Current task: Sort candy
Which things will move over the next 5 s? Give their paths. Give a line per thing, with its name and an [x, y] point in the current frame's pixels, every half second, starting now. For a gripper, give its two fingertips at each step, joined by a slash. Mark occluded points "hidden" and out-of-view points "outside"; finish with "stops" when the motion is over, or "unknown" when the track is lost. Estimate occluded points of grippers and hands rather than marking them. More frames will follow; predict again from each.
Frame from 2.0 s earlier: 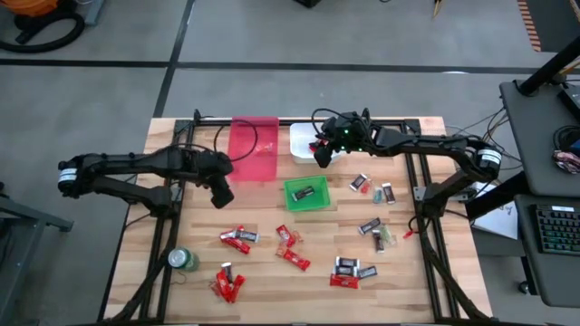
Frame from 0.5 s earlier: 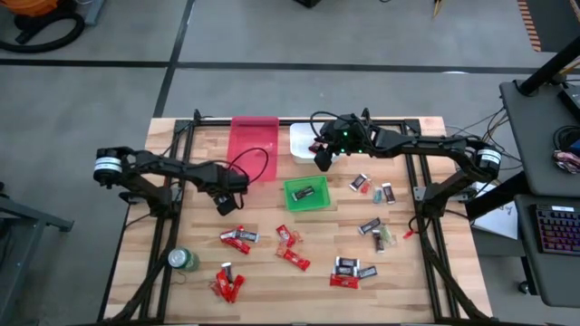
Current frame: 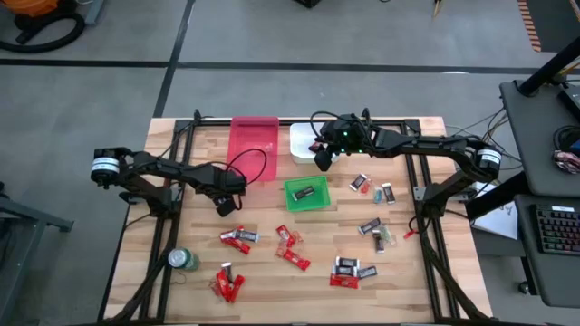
robot's left gripper: [216, 188]/[220, 194] [218, 194]/[218, 194] [228, 193]/[228, 193] [250, 162]/[250, 162] [244, 141]/[244, 141] [245, 144]/[245, 144] [243, 141]/[247, 144] [259, 149]/[262, 153] [268, 174]/[270, 179] stops
robot's right gripper: [309, 148]/[314, 140] [309, 149]/[313, 142] [309, 149]/[313, 142] [309, 149]/[313, 142] [309, 150]/[313, 142] [309, 149]/[313, 142] [316, 153]/[320, 146] [339, 184]/[344, 178] [371, 198]/[378, 192] [370, 203]/[379, 198] [373, 200]/[375, 199]

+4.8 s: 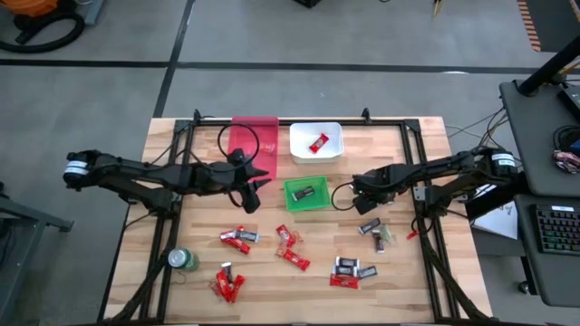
blue wrapped hard candy: hidden hidden hidden hidden [305, 221] [302, 215] [296, 210] [281, 192] [247, 145] hidden hidden
robot's left gripper: [269, 174]/[271, 179] [271, 176]/[272, 181] [286, 190]/[287, 199] [301, 207]/[298, 222] [302, 212]/[301, 222] [301, 214]/[301, 214] [297, 212]/[297, 212] [277, 194]/[277, 194] [242, 142]/[242, 142] [238, 139]/[242, 142] [259, 161]/[263, 167]
robot's right gripper: [371, 202]/[377, 199] [371, 200]/[371, 199] [334, 210]/[334, 210] [313, 226]/[313, 226] [309, 223]/[308, 222] [306, 213]/[305, 210] [307, 216]/[303, 204] [308, 202]/[306, 190] [309, 195]/[309, 184] [311, 196]/[312, 186] [323, 211]/[326, 204]

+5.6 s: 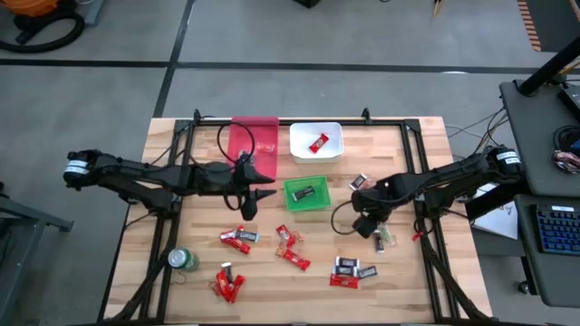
dark brown Hershey's mini bar: hidden hidden hidden hidden hidden [324, 207] [318, 202] [312, 195] [309, 192] stops
robot's left gripper: [275, 182]/[276, 190] [276, 181]/[277, 190] [276, 181]/[277, 190] [275, 182]/[277, 191] [276, 184]/[277, 193] [290, 201]/[291, 210] [304, 198]/[305, 207] [309, 192]/[311, 200] [309, 196]/[309, 196] [299, 186]/[300, 187] [301, 187]/[302, 188]
robot's right gripper: [366, 229]/[372, 223] [369, 231]/[368, 220] [370, 232]/[369, 222] [368, 229]/[367, 225] [361, 227]/[361, 227] [332, 209]/[332, 209] [314, 197]/[314, 197] [311, 196]/[311, 196] [311, 198]/[312, 195] [316, 194]/[320, 185] [316, 193]/[320, 183]

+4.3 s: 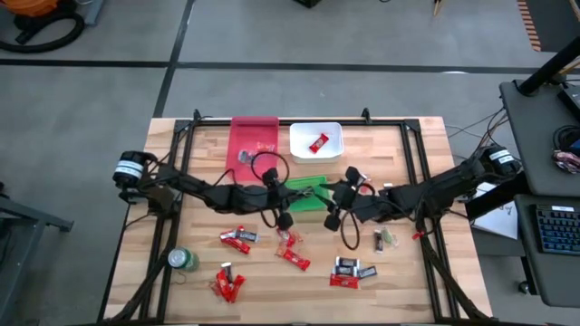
robot's left gripper: [302, 193]/[302, 194] [298, 184]/[298, 185] [303, 188]/[304, 189] [301, 187]/[306, 194] [308, 195]/[312, 203] [288, 205]/[291, 215] [255, 227]/[255, 237] [242, 246]/[241, 256] stops

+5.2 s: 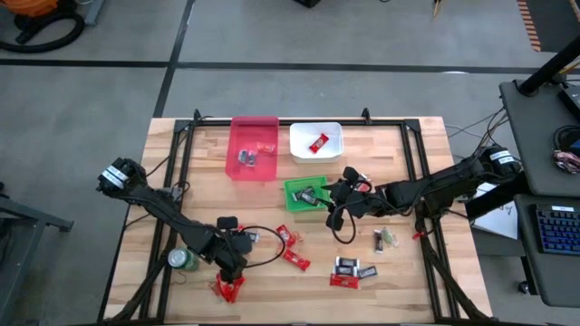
red KitKat bar: hidden hidden hidden hidden hidden hidden hidden [249, 241] [264, 236] [271, 232] [274, 231]
robot's left gripper: [241, 244]/[242, 254] [242, 244]/[243, 254] [243, 244]/[244, 254] [244, 247]/[244, 251] [257, 242]/[257, 242] [255, 242]/[255, 242] [243, 239]/[243, 247] [243, 244]/[243, 247] [261, 238]/[261, 239] [271, 229]/[271, 229] [275, 233]/[275, 233]
robot's right gripper: [318, 198]/[321, 189] [318, 199]/[321, 189] [318, 199]/[321, 189] [318, 199]/[321, 189] [318, 207]/[320, 199] [319, 219]/[321, 211] [319, 219]/[321, 211] [319, 219]/[321, 210] [315, 219]/[316, 210] [311, 229]/[310, 221] [299, 235]/[298, 225]

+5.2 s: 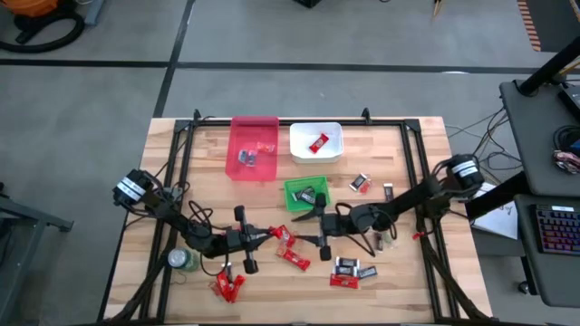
red KitKat bar: [275, 232] [278, 228] [294, 194] [310, 161] [317, 139] [314, 139] [309, 138] stops
robot's left gripper: [275, 232]/[275, 232] [277, 228]/[277, 228] [276, 223]/[277, 225] [266, 202]/[271, 212] [273, 190]/[278, 199] [270, 183]/[273, 191] [262, 190]/[265, 197] [256, 212]/[257, 219] [246, 225]/[245, 237] [242, 229]/[242, 240] [242, 233]/[242, 235]
robot's right gripper: [293, 236]/[292, 222] [281, 235]/[280, 220] [279, 225]/[279, 224] [286, 189]/[286, 189] [315, 134]/[315, 134] [313, 134]/[315, 131] [314, 133]/[321, 125] [315, 165]/[320, 155] [315, 198]/[319, 187] [316, 205]/[318, 193] [314, 206]/[316, 194]

